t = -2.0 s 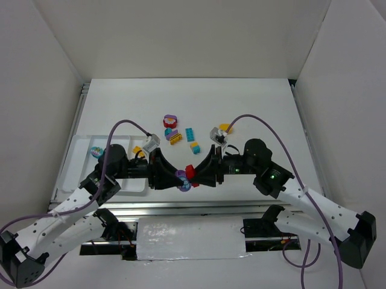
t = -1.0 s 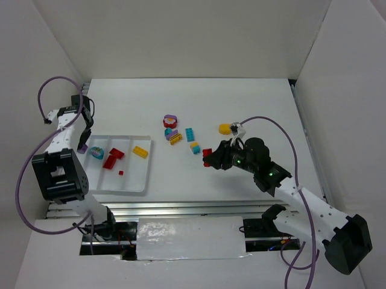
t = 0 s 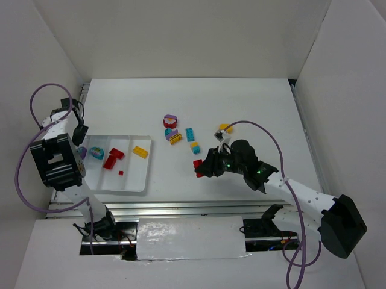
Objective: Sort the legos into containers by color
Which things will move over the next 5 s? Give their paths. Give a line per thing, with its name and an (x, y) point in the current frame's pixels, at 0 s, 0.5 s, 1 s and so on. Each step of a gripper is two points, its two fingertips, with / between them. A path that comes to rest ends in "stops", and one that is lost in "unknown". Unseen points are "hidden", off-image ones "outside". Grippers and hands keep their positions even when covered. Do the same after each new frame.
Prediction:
red rounded lego: (198, 168) (196, 169) (190, 186) (179, 182) (173, 178) (167, 157) (106, 155) (109, 138) (114, 139) (114, 143) (114, 143)
robot's left gripper: (73, 156)/(80, 140) (124, 124)/(140, 114) (170, 167)/(171, 182) (173, 171)/(173, 184) (174, 173)/(175, 178) (166, 145)/(171, 148) (96, 154)/(102, 147) (103, 138)/(107, 132) (106, 142)/(115, 130) (102, 135)/(113, 119) (109, 140)/(115, 132)
robot's right gripper: (195, 169)/(200, 167) (193, 171)/(197, 168) (187, 189)/(187, 184) (176, 189)/(176, 183) (170, 183)/(171, 177) (170, 175)/(177, 162) (178, 169)/(192, 162) (180, 173)/(194, 166) (180, 175)/(194, 169) (182, 163)/(198, 159) (191, 154)/(208, 153)

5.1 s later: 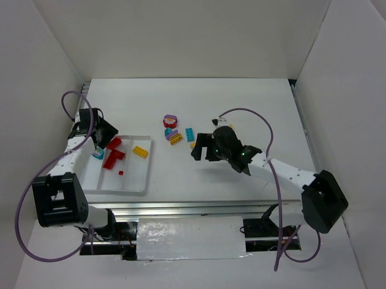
small yellow square lego: (194, 145) hidden hidden (182, 157) (168, 167) (168, 170) (169, 168) (171, 164) (173, 160) (174, 158) (169, 157)
small teal square lego: hidden (195, 150) (194, 152) (184, 162) (171, 173) (171, 176) (172, 175) (173, 171) (175, 167) stops
robot's left gripper: (109, 141)/(116, 132) (101, 139)/(118, 128) (110, 148)/(128, 141) (134, 147)/(147, 146) (159, 153)/(165, 161) (166, 157)/(169, 165) (166, 153)/(170, 160) (168, 148)/(171, 157) (174, 155)/(176, 163) (176, 157)/(177, 161) (174, 150)/(177, 153)
robot's right gripper: (193, 153)/(210, 152) (189, 152)/(203, 149) (191, 149)/(197, 148) (182, 161)/(186, 160) (171, 173)/(171, 170) (172, 175)/(172, 172) (172, 174)/(172, 170) (177, 168)/(177, 166) stops

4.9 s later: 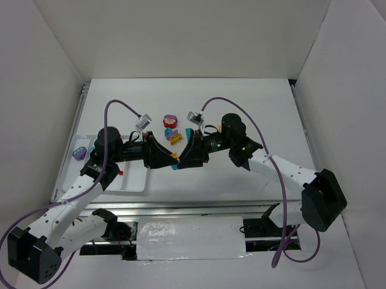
small yellow square lego: (174, 158) (152, 155) (140, 161) (139, 164) hidden hidden hidden hidden hidden (139, 164) (139, 164)
small teal square lego: (176, 166) (178, 166) (180, 164) (179, 161) (179, 161) (176, 163) (174, 164) (172, 161) (169, 151) hidden (96, 167)
robot's left gripper: (176, 157)/(178, 160) (152, 135)/(157, 133) (126, 164)/(142, 154) (143, 150)/(159, 150) (160, 152)/(172, 169) (171, 155)/(179, 173) (175, 154)/(182, 169) (177, 159)/(180, 167) (163, 144)/(168, 147) (86, 154)/(90, 148) (83, 167)/(92, 152)
robot's right gripper: (177, 166)/(176, 162) (178, 169)/(180, 166) (180, 165)/(184, 162) (180, 161)/(183, 160) (180, 160)/(181, 161) (178, 162)/(179, 164) (175, 164)/(176, 166) (175, 163)/(176, 165) (182, 148)/(184, 156) (194, 151)/(199, 159) (197, 155)/(204, 160)

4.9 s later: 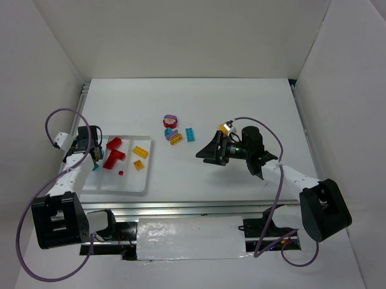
long teal lego brick: (189, 134) (189, 134) (189, 135) (189, 140) (181, 152) (163, 161) (160, 152) (136, 143) (95, 163) (88, 172) (89, 172)
robot's left gripper: (83, 166)/(90, 152) (86, 162)/(97, 144) (93, 145)/(111, 134) (97, 150)/(116, 141) (134, 148)/(146, 147) (156, 149)/(160, 156) (160, 152)/(160, 155) (116, 131)/(122, 127) (81, 168)/(85, 160) (75, 176)/(82, 157) (80, 175)/(87, 156)
robot's right gripper: (196, 155)/(203, 160) (192, 146)/(206, 150) (187, 138)/(203, 138) (187, 139)/(194, 138) (175, 156)/(180, 154) (166, 167)/(166, 165) (164, 164)/(164, 162) (172, 152)/(184, 152) (183, 159)/(197, 157) (185, 162)/(199, 160) (181, 148)/(198, 148)

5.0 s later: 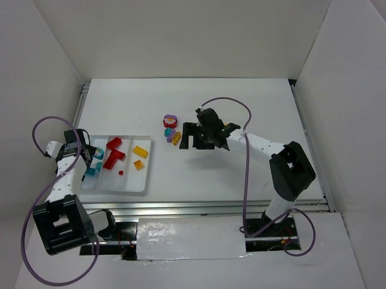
small teal square lego: (98, 166) (98, 166) (98, 166) (99, 163) (100, 157) (100, 160) (97, 154) stops
long teal lego brick: (89, 172) (90, 172) (91, 170) (96, 159) (99, 142) (99, 141) (99, 141) (98, 144) (96, 146) (99, 142) (101, 139)
teal oval printed lego: (97, 152) (97, 152) (97, 152) (98, 150) (100, 145) (100, 144) stops
robot's left gripper: (80, 175)/(88, 156) (79, 175)/(85, 158) (84, 173)/(86, 166) (88, 165)/(91, 159) (95, 161)/(102, 149) (95, 161)/(99, 154) (88, 154)/(92, 147) (87, 159)/(93, 145) (83, 152)/(91, 135) (89, 146)/(91, 141) (86, 144)/(90, 137)
robot's right gripper: (181, 147)/(198, 148) (178, 152)/(195, 152) (177, 155)/(194, 154) (177, 156)/(194, 155) (176, 157)/(193, 156) (175, 157)/(192, 156) (175, 158)/(192, 157) (175, 161)/(192, 159) stops

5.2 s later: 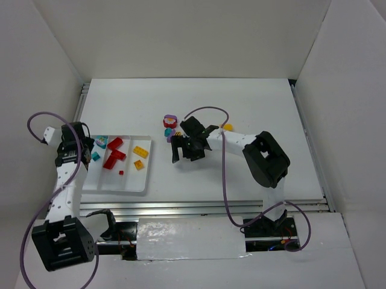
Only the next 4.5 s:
long teal lego brick: (101, 138) (101, 138) (101, 138) (100, 147) (95, 169) stops
yellow oval lego: (226, 128) (226, 128) (226, 128) (226, 128) (226, 128) (226, 128) hidden (226, 129) (223, 134) (222, 141)
robot's left gripper: (83, 149)/(86, 141) (90, 174)/(93, 166) (91, 169)/(94, 161) (92, 177)/(97, 164) (85, 176)/(93, 157) (78, 140)/(95, 126) (94, 144)/(114, 137) (103, 144)/(122, 139) (103, 144)/(122, 139) (124, 146)/(138, 141)
robot's right gripper: (174, 162)/(191, 160) (176, 163)/(193, 161) (176, 163)/(193, 161) (176, 163)/(193, 161) (176, 163)/(193, 161) (181, 153)/(198, 153) (187, 126)/(206, 128) (216, 126)/(234, 128) (220, 128)/(227, 129) (208, 128)/(222, 128)

